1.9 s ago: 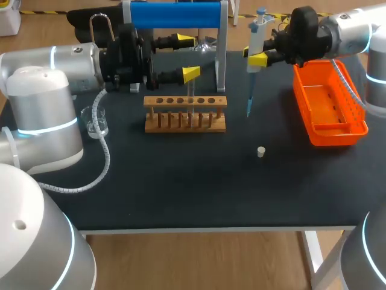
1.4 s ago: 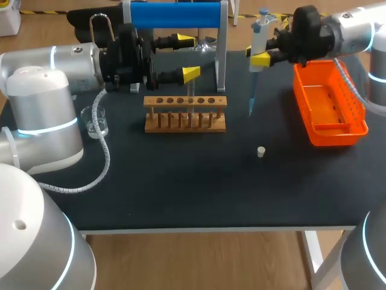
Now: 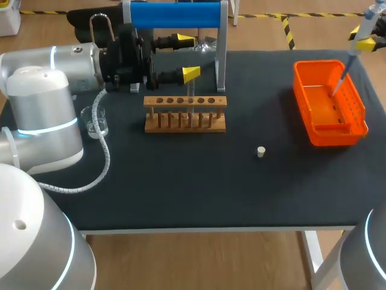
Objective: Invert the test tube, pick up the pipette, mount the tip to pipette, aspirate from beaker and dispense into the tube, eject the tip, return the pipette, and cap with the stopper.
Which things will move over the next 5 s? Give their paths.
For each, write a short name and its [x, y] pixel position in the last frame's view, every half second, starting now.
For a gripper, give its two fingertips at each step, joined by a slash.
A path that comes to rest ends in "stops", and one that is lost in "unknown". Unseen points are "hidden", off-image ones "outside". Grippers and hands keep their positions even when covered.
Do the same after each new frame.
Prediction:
clear pipette tip: [338, 88] [341, 88] [342, 87] [342, 87] [343, 86] [343, 86] [344, 86] [345, 85] [342, 86] stops
robot's left gripper: [195, 42]/[200, 67] [195, 42]/[200, 67] [195, 42]/[200, 67] [195, 42]/[200, 67] [215, 34]/[221, 61] [254, 17]/[259, 43] [286, 7]/[291, 31] [288, 7]/[293, 31] [288, 7]/[293, 31] [296, 3]/[302, 27] outside/[336, 13]

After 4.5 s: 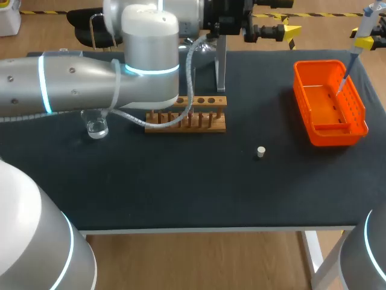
robot's left gripper: [296, 3]/[302, 27] outside/[336, 13] outside/[337, 3] [345, 1]/[345, 1] outside outside [375, 1]/[375, 1] [376, 1]/[376, 1] [375, 2]/[375, 2] stops

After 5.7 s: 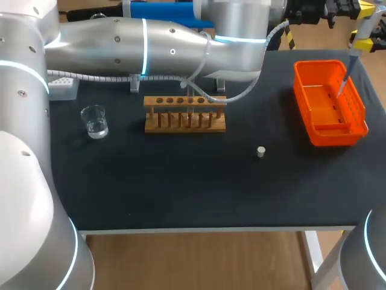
clear pipette tip: [341, 89] [342, 90] [343, 91] [344, 92] [334, 122] stops
robot's left gripper: [375, 8]/[375, 8] [374, 10]/[374, 10] [372, 11]/[372, 11] [372, 12]/[372, 12] [371, 14]/[371, 14] [372, 10]/[372, 10] [375, 2]/[375, 2] outside outside outside/[305, 6] [258, 11]/[263, 35]

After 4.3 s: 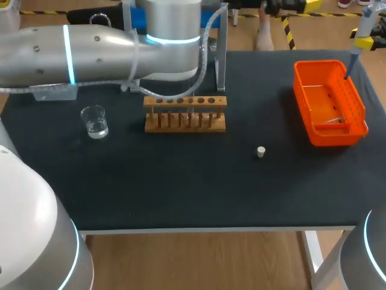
white and blue pipette: [364, 33] [364, 33] [364, 33] [364, 33] [364, 33] [364, 33] [364, 33] [364, 33] [352, 39] [332, 47] [284, 57]
robot's left gripper: outside [273, 1]/[278, 24] [239, 25]/[243, 47] [217, 37]/[223, 59] [210, 39]/[219, 61] [210, 40]/[219, 61] [205, 40]/[214, 63] stops
robot's right gripper: [353, 41]/[349, 35] [353, 41]/[349, 35] [353, 41]/[349, 35] [353, 41]/[349, 35] [353, 41]/[349, 35] [353, 41]/[349, 35] [353, 41]/[349, 35] [353, 41]/[349, 35] [351, 42]/[347, 37] [321, 56]/[317, 50] [270, 71]/[267, 65]

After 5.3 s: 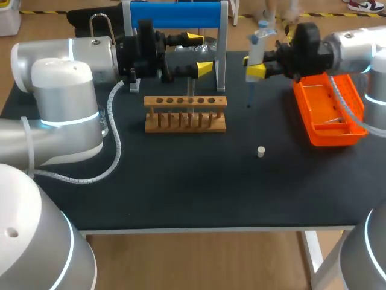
white and blue pipette: [256, 59] [227, 59] [218, 59] [209, 60] [203, 60] stops
robot's left gripper: [204, 40]/[212, 63] [204, 40]/[212, 63] [204, 40]/[212, 63] [204, 40]/[212, 63] [205, 43]/[211, 60] [206, 46]/[210, 56] stops
robot's right gripper: [245, 70]/[242, 63] [215, 69]/[212, 63] [201, 70]/[198, 64] [193, 71]/[190, 65] [192, 71]/[190, 65] [192, 71]/[190, 64] [191, 71]/[189, 65] [191, 73]/[188, 66] [210, 75]/[201, 54] [226, 50]/[225, 31] [211, 40]/[216, 24]

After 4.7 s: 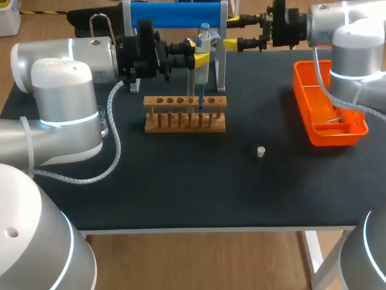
white and blue pipette: [203, 61] [203, 61] [203, 61] [203, 61] [203, 61] [203, 61] [202, 61] [179, 54] [152, 46] [142, 38] [144, 32]
robot's left gripper: [207, 48]/[209, 54] [207, 48]/[209, 54] [207, 48]/[209, 54] [207, 48]/[209, 54] [207, 48]/[209, 54] [207, 48]/[209, 54] [207, 48]/[209, 54] [183, 40]/[186, 46] [149, 34]/[154, 39] [141, 24]/[146, 29] [143, 17]/[149, 20]
robot's right gripper: [221, 42]/[224, 25] [207, 36]/[213, 20] [199, 29]/[206, 13] [195, 30]/[203, 13] stops

